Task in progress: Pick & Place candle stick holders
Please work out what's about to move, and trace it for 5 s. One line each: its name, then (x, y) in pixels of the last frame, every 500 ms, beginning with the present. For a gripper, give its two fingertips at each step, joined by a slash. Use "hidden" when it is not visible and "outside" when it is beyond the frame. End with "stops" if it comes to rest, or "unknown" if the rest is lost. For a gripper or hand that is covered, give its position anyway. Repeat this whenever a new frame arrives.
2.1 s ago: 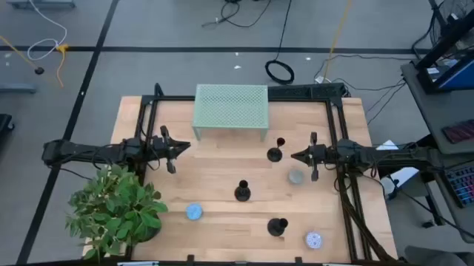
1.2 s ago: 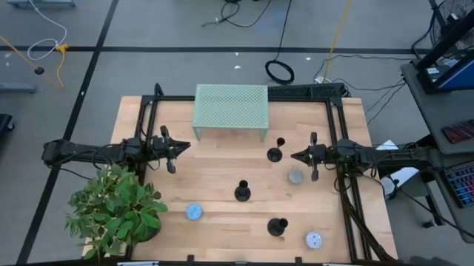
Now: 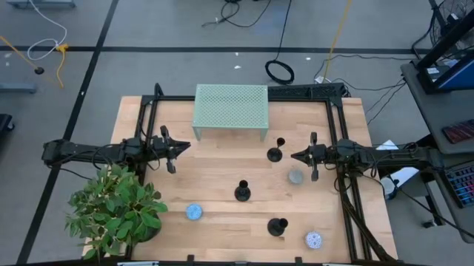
black candlestick holder: (276, 151) (276, 151) (276, 151) (276, 151) (276, 151) (276, 151) (276, 151) (276, 153) (272, 156) (264, 137) (254, 102)
robot's right gripper: (292, 155)/(292, 155) (292, 155)/(292, 155) (292, 155)/(292, 155) (293, 152)/(293, 152) (288, 159)/(287, 152) (283, 150)/(286, 141) (276, 150)/(279, 140) (275, 147)/(275, 146) (274, 156)/(274, 156) (259, 133)/(259, 133) (253, 92)/(253, 92)

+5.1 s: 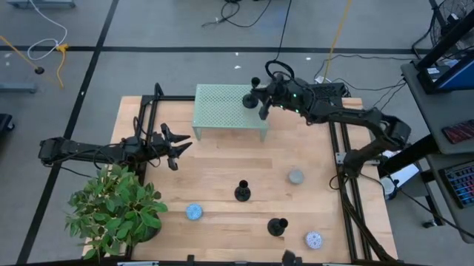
black candlestick holder: (243, 191) (243, 191) (243, 191) (243, 191) (243, 191) (243, 191) (243, 191) (243, 191) (243, 191) (244, 182) (241, 162)
robot's left gripper: (191, 137)/(193, 143) (191, 137)/(193, 143) (191, 137)/(193, 143) (191, 137)/(193, 143) (193, 141)/(194, 147) (194, 149)/(195, 155) (221, 165)/(220, 171) (241, 186)/(238, 192) (246, 181)/(244, 188) (246, 183)/(245, 184) (243, 158)/(243, 160)
robot's right gripper: (252, 89)/(252, 88) (257, 81)/(257, 81) (257, 84)/(257, 83) (257, 84)/(259, 82) (259, 87)/(264, 81) (270, 118)/(273, 110) (271, 147)/(272, 139) (273, 158)/(274, 149) (274, 159)/(274, 151) (272, 158)/(272, 150) (269, 156)/(269, 148)

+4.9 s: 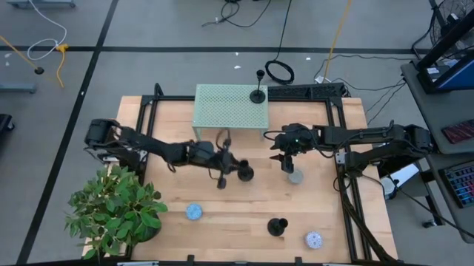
black candlestick holder: (245, 171) (223, 122) (206, 91) (202, 87) stops
black candlestick holder: (277, 227) (277, 227) (277, 227) (277, 227) (277, 227) (277, 227) (277, 227) (277, 227) (277, 227) (273, 220) (253, 188)
robot's left gripper: (246, 167)/(246, 167) (225, 112)/(226, 112) (200, 82)/(201, 82) (198, 79)/(199, 80) (202, 79)/(203, 80) (202, 82)/(203, 83) (200, 81)/(205, 85) (196, 84)/(202, 91) (194, 91)/(200, 99) (199, 97)/(204, 105) (200, 99)/(205, 107)
robot's right gripper: (270, 157)/(270, 149) (268, 156)/(268, 148) (267, 155)/(267, 147) (267, 155)/(267, 147) (267, 155)/(267, 147) (269, 160)/(267, 151) (273, 174)/(269, 162) (292, 202)/(284, 193) (289, 223)/(279, 214) (279, 231)/(271, 224) (267, 219)/(266, 218)

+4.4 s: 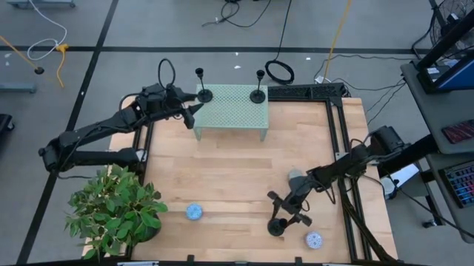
black candlestick holder: (277, 227) (257, 194) (238, 162) (226, 122) (226, 95) (228, 91) stops
robot's left gripper: (198, 96)/(203, 104) (200, 98)/(205, 107) (202, 102)/(207, 111) (205, 106)/(209, 115) (205, 106)/(209, 116) (205, 106)/(209, 116) (205, 106)/(209, 116) (205, 106)/(209, 116) (207, 120)/(208, 130) (207, 145)/(207, 155) (202, 165)/(201, 175)
robot's right gripper: (281, 231)/(271, 223) (273, 225)/(272, 225) (241, 179)/(241, 178) (225, 112)/(225, 112) (225, 87)/(226, 87) (230, 83)/(230, 82) (228, 86)/(229, 85) (227, 87)/(230, 84) (229, 90)/(234, 85) (225, 102)/(232, 94) (230, 119)/(236, 110)

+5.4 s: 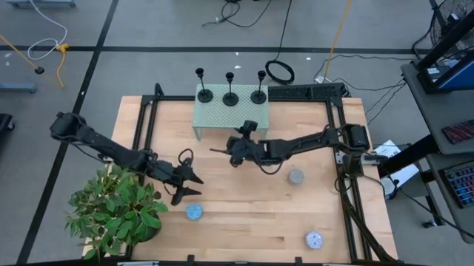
light blue candle tin: (194, 211) (194, 211) (194, 211) (193, 210) (193, 208) (196, 199) (214, 171) (227, 143) (218, 117) (209, 110) (208, 110)
robot's left gripper: (203, 183)/(201, 193) (206, 185)/(204, 198) (203, 201)/(195, 217) (204, 204)/(195, 220) (199, 200)/(193, 216) (202, 194)/(198, 208) (218, 164)/(220, 178) (228, 135)/(232, 149) (216, 108)/(224, 120) (207, 105)/(216, 116) (206, 103)/(215, 117)
robot's right gripper: (231, 138)/(235, 128) (230, 143)/(234, 133) (230, 143)/(234, 133) (230, 143)/(234, 133) (230, 143)/(234, 133) (230, 143)/(234, 133) (239, 138)/(243, 128) (267, 123)/(276, 113) (266, 133)/(272, 122) (264, 137)/(270, 125) (267, 145)/(272, 132)

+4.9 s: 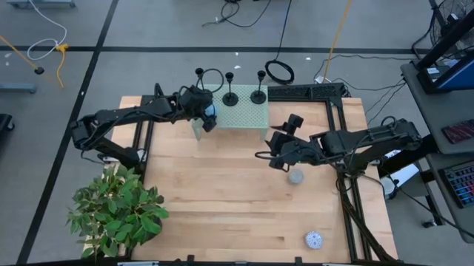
grey candle tin: (295, 177) hidden hidden hidden (295, 176) (294, 175) (294, 173) (295, 172) (295, 171) (290, 156) (267, 133)
robot's right gripper: (266, 140)/(271, 127) (273, 155)/(277, 145) (282, 169)/(287, 159) (295, 175)/(300, 165) (290, 177)/(293, 167) (283, 178)/(286, 165) (280, 174)/(284, 160) (289, 179)/(294, 164) (289, 177)/(295, 163) (283, 168)/(288, 156) (258, 138)/(265, 125)

